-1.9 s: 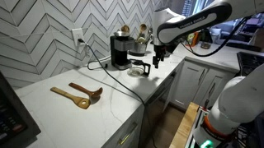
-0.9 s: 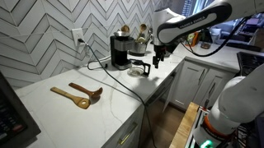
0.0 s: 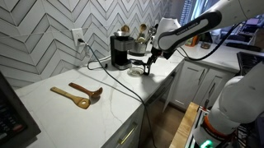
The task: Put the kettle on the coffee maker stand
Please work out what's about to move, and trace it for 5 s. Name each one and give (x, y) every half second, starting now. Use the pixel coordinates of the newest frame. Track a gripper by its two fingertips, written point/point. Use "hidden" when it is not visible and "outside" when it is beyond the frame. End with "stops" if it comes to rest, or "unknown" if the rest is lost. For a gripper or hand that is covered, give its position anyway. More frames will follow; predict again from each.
glass coffee carafe with black handle: (138, 68) (138, 68) (138, 68) (137, 68) (138, 67) (137, 66) (136, 64) (136, 63) (136, 63) (135, 63) (135, 60)
gripper: (153, 63)/(148, 68) (149, 68)/(145, 73) (149, 69)/(146, 73) (148, 70)/(147, 72) (149, 70)/(148, 72) (147, 68)/(146, 70) (146, 67)/(145, 68) (147, 66)/(145, 68) (147, 66)/(146, 68) (146, 65)/(145, 67) (145, 63)/(144, 65)

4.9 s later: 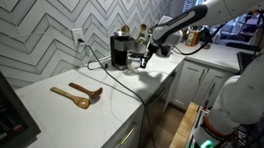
glass coffee carafe with black handle: (135, 61) (134, 59) (132, 58) (130, 59) (129, 59) (128, 59) (128, 58) (129, 58) (130, 58) (128, 57) (126, 57)
gripper: (145, 64)/(144, 65) (144, 62)/(143, 63) (142, 61)/(141, 63) (140, 61)/(139, 62) (139, 60)/(138, 62) (139, 60)/(138, 61) (138, 60)/(137, 62) (140, 60)/(139, 61) (141, 59)/(140, 61) (140, 60)/(139, 61) (138, 59)/(137, 60)

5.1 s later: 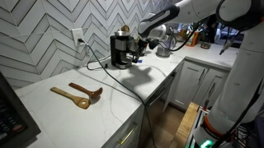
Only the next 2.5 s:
gripper: (137, 59)/(136, 60) (137, 59)/(135, 60) (136, 59)/(135, 60) (137, 64)/(134, 67) (138, 60)/(134, 64) (142, 50)/(138, 54)

